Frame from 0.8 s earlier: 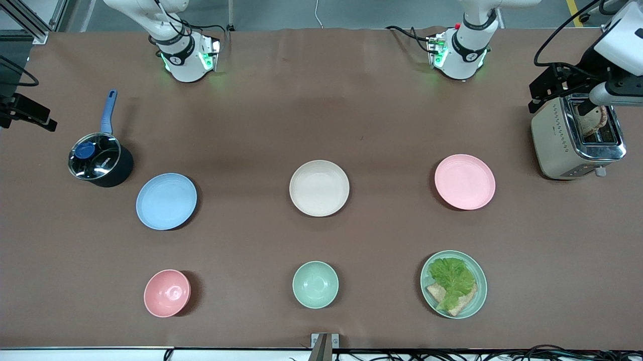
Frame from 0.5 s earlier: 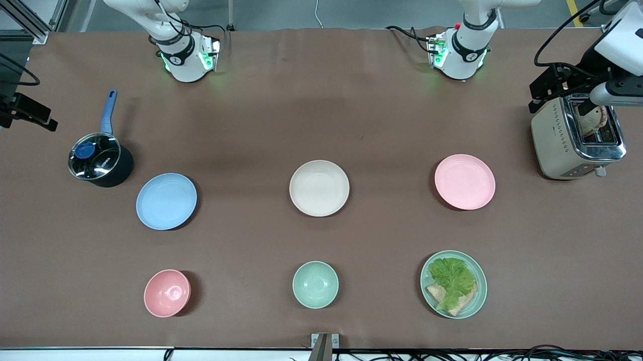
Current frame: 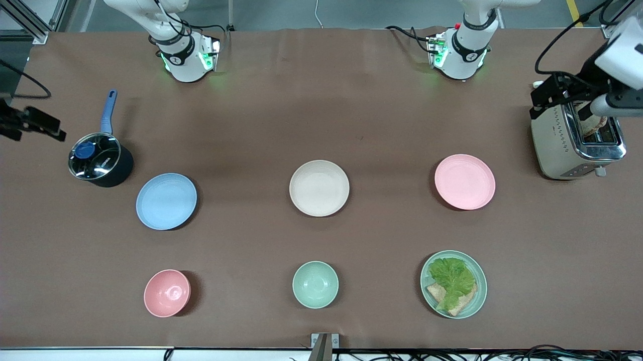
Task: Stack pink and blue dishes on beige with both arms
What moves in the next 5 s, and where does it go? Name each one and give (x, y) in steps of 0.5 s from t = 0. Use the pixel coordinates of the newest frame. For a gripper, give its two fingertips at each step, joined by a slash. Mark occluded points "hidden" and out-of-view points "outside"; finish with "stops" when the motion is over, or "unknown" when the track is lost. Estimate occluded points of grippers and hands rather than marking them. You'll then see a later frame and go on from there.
blue plate: (167, 201) (167, 201) (167, 201) (167, 201) (167, 201) (166, 200) (160, 198) (181, 197) (215, 197) (250, 197) (261, 197)
pink plate: (464, 182) (464, 182) (464, 182) (464, 182) (464, 182) (462, 182) (446, 185) (413, 184) (371, 182) (328, 180) (320, 183)
robot's left gripper: (533, 116)/(577, 117) (539, 156)/(575, 160) (527, 182)/(555, 189) (494, 187)/(514, 195) (485, 187)/(499, 194) (487, 190)/(490, 191) (483, 195)/(484, 196) (423, 186)/(424, 186) (363, 178)/(364, 178) (347, 181)/(349, 182) (344, 185)/(348, 186)
robot's right gripper: (20, 137)/(61, 137) (73, 191)/(103, 191) (115, 199)/(140, 198) (129, 199)/(148, 198) (133, 199)/(147, 198) (142, 198)/(150, 197) (138, 196)/(139, 196) (134, 197)/(135, 197) (188, 194)/(189, 194) (224, 189)/(226, 189) (233, 188)/(234, 188)

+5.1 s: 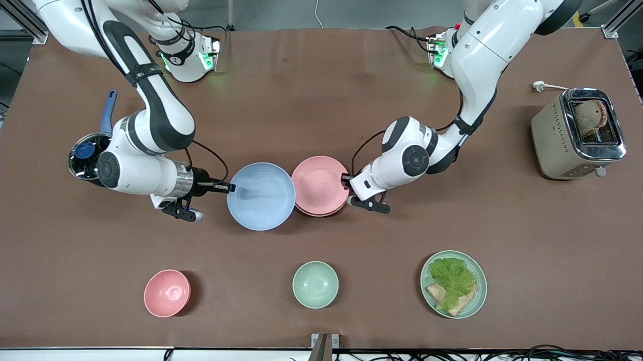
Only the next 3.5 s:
blue plate: (261, 197) (290, 186) (312, 182) (318, 186) stops
robot's left gripper: (344, 187)/(350, 189) (351, 197)/(377, 205) (418, 178)/(453, 184) (464, 147)/(504, 152) (504, 112)/(548, 116) (523, 104)/(566, 108) (528, 125)/(573, 128) (527, 128)/(571, 131)
robot's right gripper: (233, 188)/(234, 188) (260, 179)/(261, 179) (284, 176)/(285, 176) (289, 177)/(292, 178) (266, 178)/(286, 178) (144, 171)/(177, 177) (51, 134)/(91, 140) (11, 125)/(54, 127)

